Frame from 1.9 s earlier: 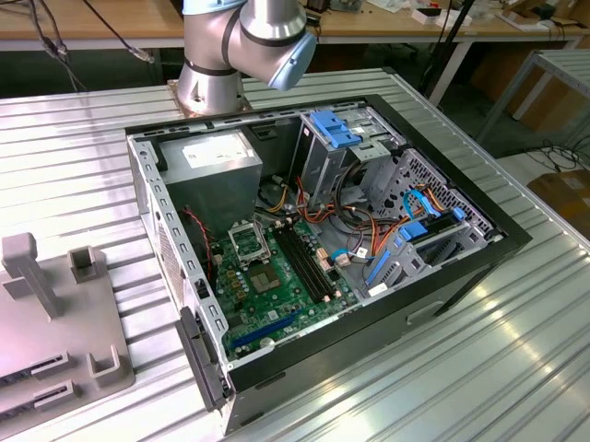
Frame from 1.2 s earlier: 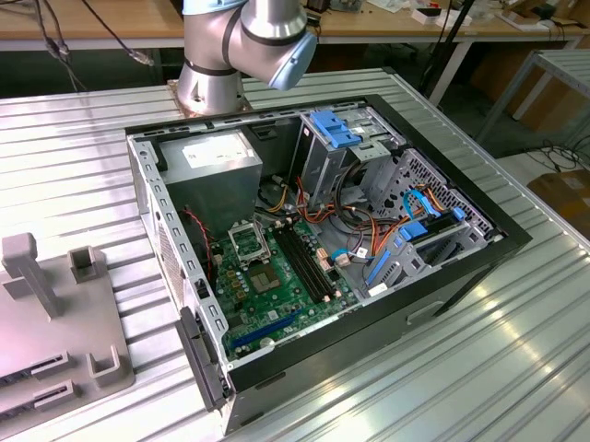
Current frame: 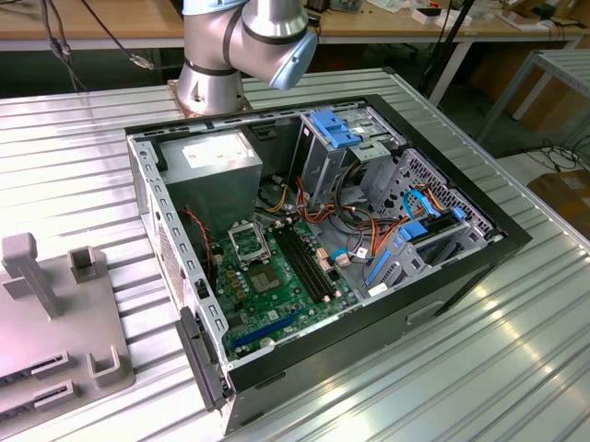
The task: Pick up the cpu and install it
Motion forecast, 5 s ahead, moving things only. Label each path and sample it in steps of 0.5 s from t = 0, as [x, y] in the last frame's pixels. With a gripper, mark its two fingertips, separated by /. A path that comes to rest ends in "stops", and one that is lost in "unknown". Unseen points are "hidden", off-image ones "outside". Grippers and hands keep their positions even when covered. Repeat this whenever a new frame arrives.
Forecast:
gripper: outside outside outside outside outside outside outside outside [4, 198]/outside [18, 196]/outside [27, 194]/outside

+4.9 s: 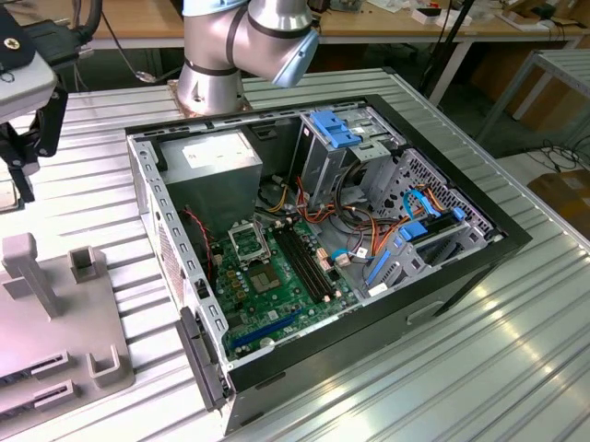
square silver CPU chip: [0, 198] [1, 198] [1, 198] [2, 198] [13, 197] [24, 196] [36, 195] [47, 193] [50, 193] [53, 193] [58, 193]
gripper: [26, 194]/outside [30, 194]/outside [30, 194]/outside [32, 195]/outside [56, 191]/[2, 202] [66, 190]/[14, 200] [70, 190]/[18, 200] [74, 190]/[22, 200] [77, 190]/[26, 200] [80, 190]/[29, 200] [83, 190]/[33, 199]

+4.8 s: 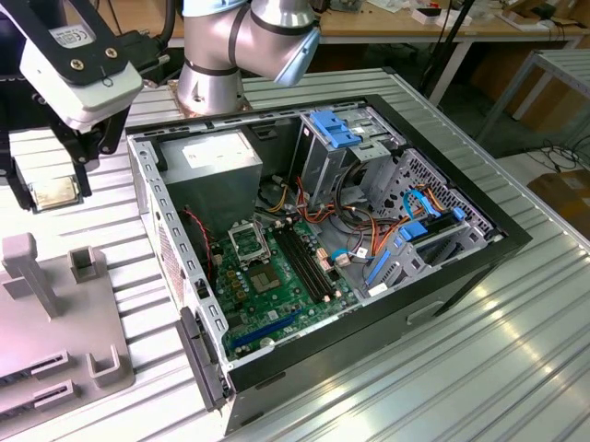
square silver CPU chip: [55, 193] [62, 192] [69, 192] [76, 191] [83, 190] [90, 189] [98, 187] [105, 186] [111, 185] [116, 184] [117, 184]
gripper: [82, 190]/[32, 200] [85, 190]/[35, 199] [91, 189]/[42, 198] [97, 188]/[49, 197] [106, 186]/[58, 196] [113, 185]/[66, 195] [122, 184]/[77, 193] [129, 183]/[84, 191] [136, 182]/[91, 190] stops

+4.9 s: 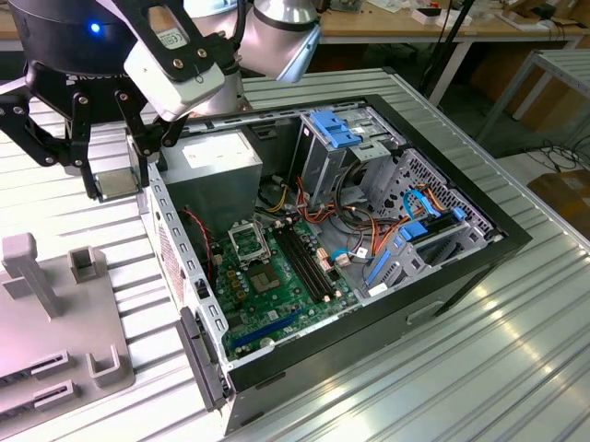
square silver CPU chip: [117, 184] [117, 184] [119, 184] [125, 182] [137, 180] [149, 178] [159, 176] [165, 175] stops
gripper: [139, 181]/[95, 190] [139, 181]/[96, 190] [141, 181]/[98, 189] [148, 179]/[105, 188] [159, 177]/[118, 185] [168, 176]/[128, 184] [178, 174]/[138, 182] [184, 173]/[144, 181] stops

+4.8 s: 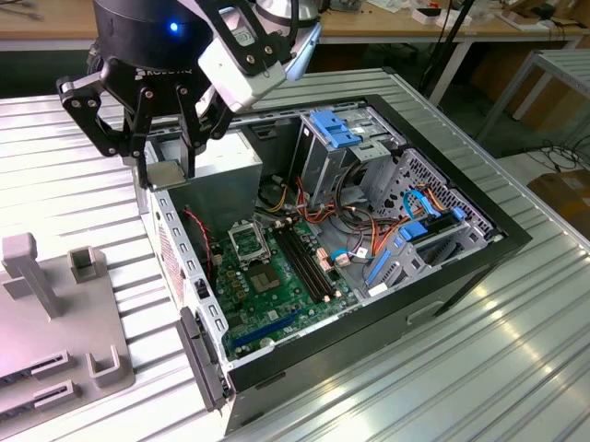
square silver CPU chip: [166, 175] [176, 173] [185, 172] [195, 170] [204, 168] [213, 167] [221, 165] [228, 164] [236, 163] [242, 162] [246, 161]
gripper: [184, 173]/[145, 180] [194, 171]/[155, 178] [205, 169]/[167, 176] [213, 168]/[176, 175] [222, 166]/[186, 173] [229, 165]/[194, 172] [237, 163]/[202, 170] [243, 162]/[209, 169] [248, 161]/[215, 168] [257, 160]/[224, 166] [259, 160]/[227, 166]

